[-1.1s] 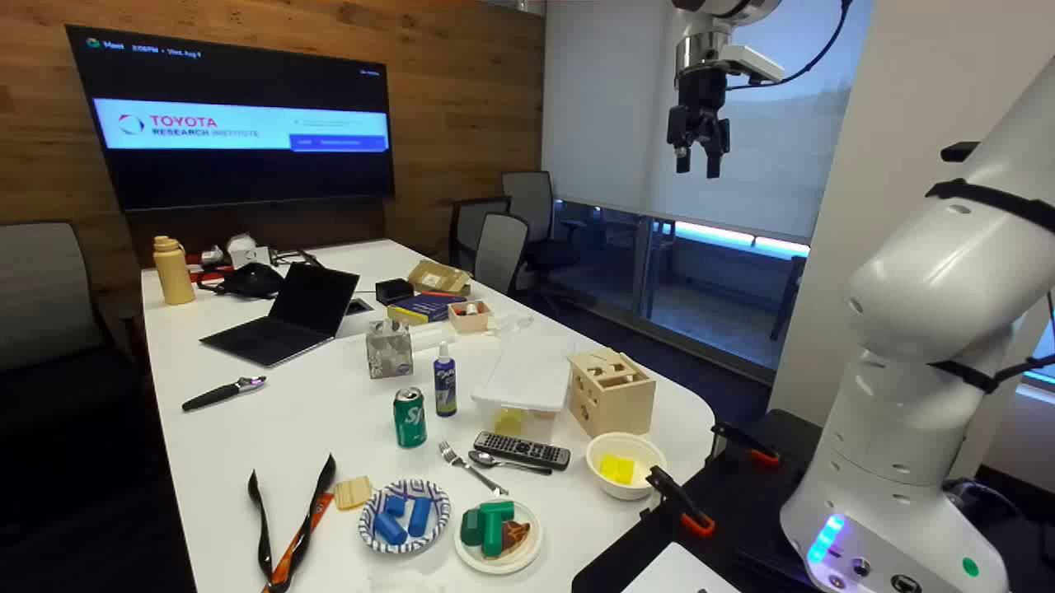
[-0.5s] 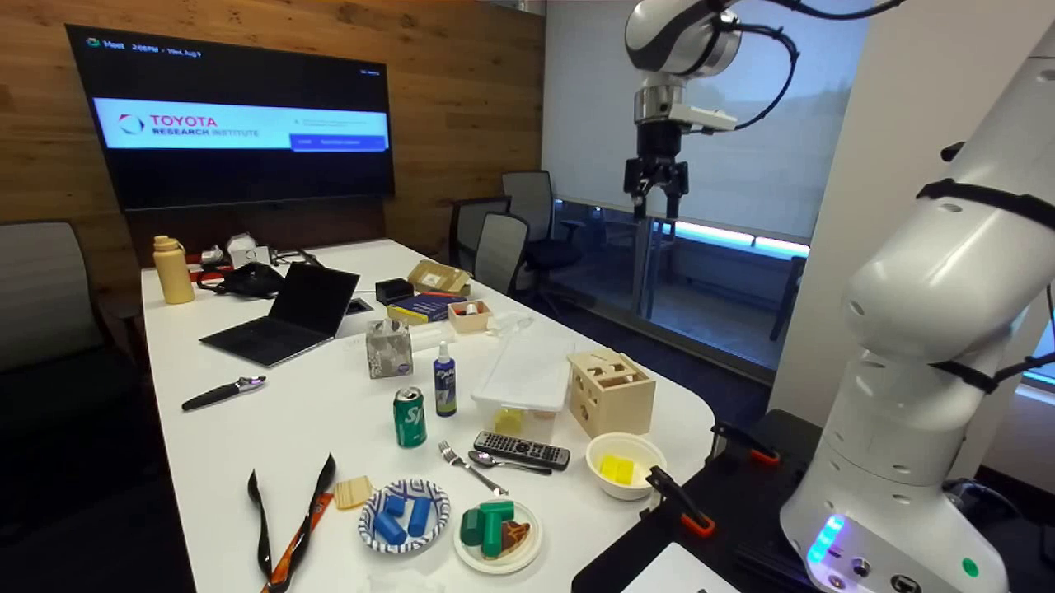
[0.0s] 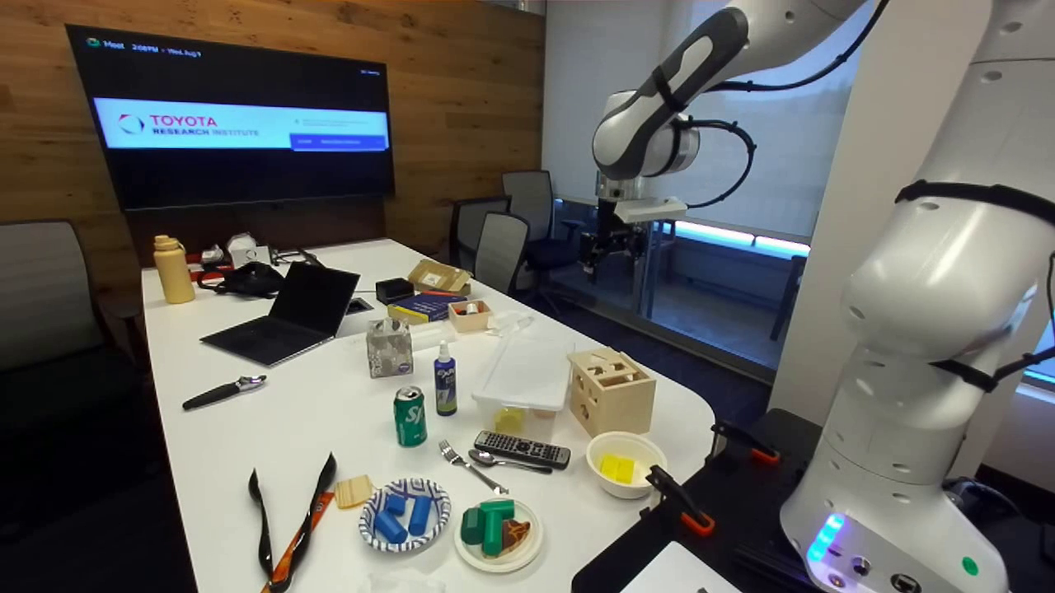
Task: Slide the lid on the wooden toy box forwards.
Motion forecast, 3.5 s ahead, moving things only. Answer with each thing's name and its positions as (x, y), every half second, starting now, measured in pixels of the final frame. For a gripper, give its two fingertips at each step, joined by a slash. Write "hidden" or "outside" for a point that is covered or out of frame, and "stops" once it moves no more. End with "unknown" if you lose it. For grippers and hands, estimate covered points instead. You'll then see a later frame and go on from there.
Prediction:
gripper: (626, 277)/(593, 283) (642, 304)/(608, 308) (633, 327)/(599, 330) (621, 341)/(588, 342) (617, 338)/(584, 340) (617, 349)/(585, 353) (620, 350)/(588, 355) (631, 352)/(598, 358)

